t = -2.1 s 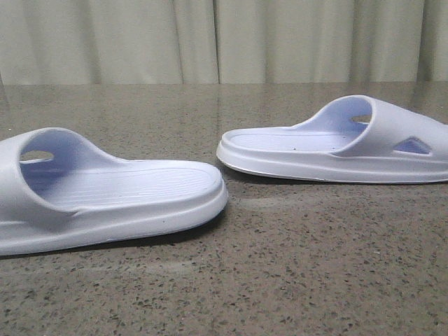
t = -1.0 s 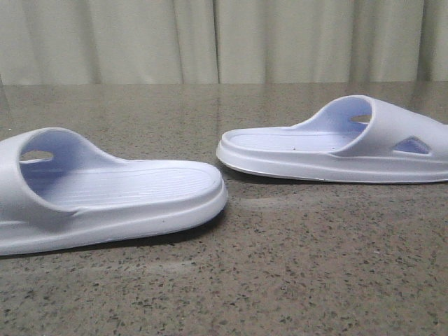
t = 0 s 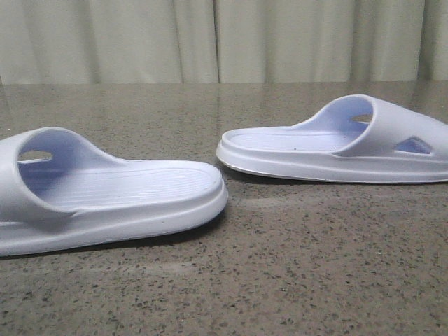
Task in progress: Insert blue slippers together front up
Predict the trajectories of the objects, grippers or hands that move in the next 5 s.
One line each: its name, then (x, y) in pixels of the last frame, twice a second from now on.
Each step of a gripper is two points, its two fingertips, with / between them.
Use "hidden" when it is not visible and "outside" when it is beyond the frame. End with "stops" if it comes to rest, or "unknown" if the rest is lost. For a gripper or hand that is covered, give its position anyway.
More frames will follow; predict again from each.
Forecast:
light blue slipper: (94, 196) (94, 196) (94, 196) (94, 196) (94, 196) (95, 195) (98, 192) (102, 188) (103, 181) (108, 153) (124, 94)

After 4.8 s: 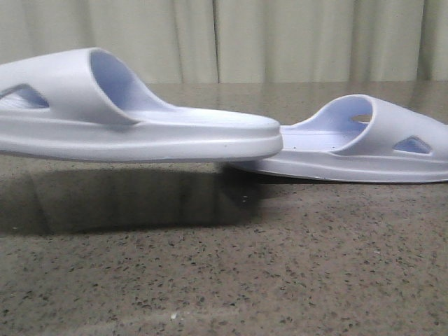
light blue slipper: (119, 120) (133, 51) (133, 46) (132, 45) (130, 47) (129, 48) (129, 49) (128, 50) (124, 51) (129, 38) (138, 24)
light blue slipper: (347, 146) (347, 146) (347, 146) (347, 146) (346, 146) (342, 146) (337, 143) (342, 117) (343, 21) (292, 7) (259, 0)
right gripper: outside outside outside outside (433, 117)/(447, 161) (425, 108)/(445, 159) (435, 70)/(445, 150) (440, 46)/(445, 144) outside outside outside

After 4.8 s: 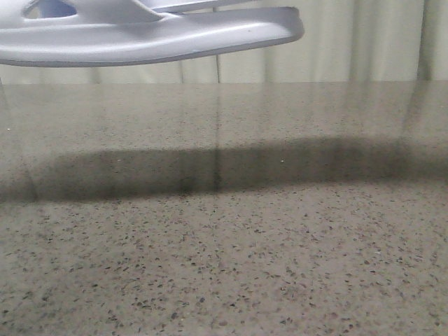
light blue slipper: (133, 29) (146, 15) (156, 32) (156, 39) (154, 42) (149, 45) (145, 48) (149, 46) (185, 26) (199, 21) (193, 73)
light blue slipper: (259, 0) hidden (245, 0) (260, 2) (280, 6) (271, 16) (261, 27) (263, 25) (287, 6) (294, 0) (305, 40)
right gripper: outside outside outside outside outside outside (379, 18)/(391, 44) (378, 23)/(389, 43) (407, 0)/(417, 9) outside outside

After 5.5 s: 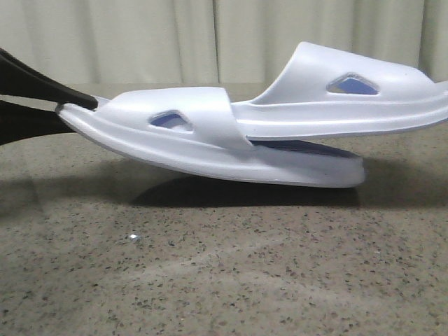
light blue slipper: (202, 143) (199, 153) (199, 164) stops
light blue slipper: (322, 100) (316, 114) (311, 122) stops
left gripper: (95, 104)/(83, 126) (86, 94)/(66, 134) (64, 66)/(37, 135) outside outside outside outside outside outside outside outside

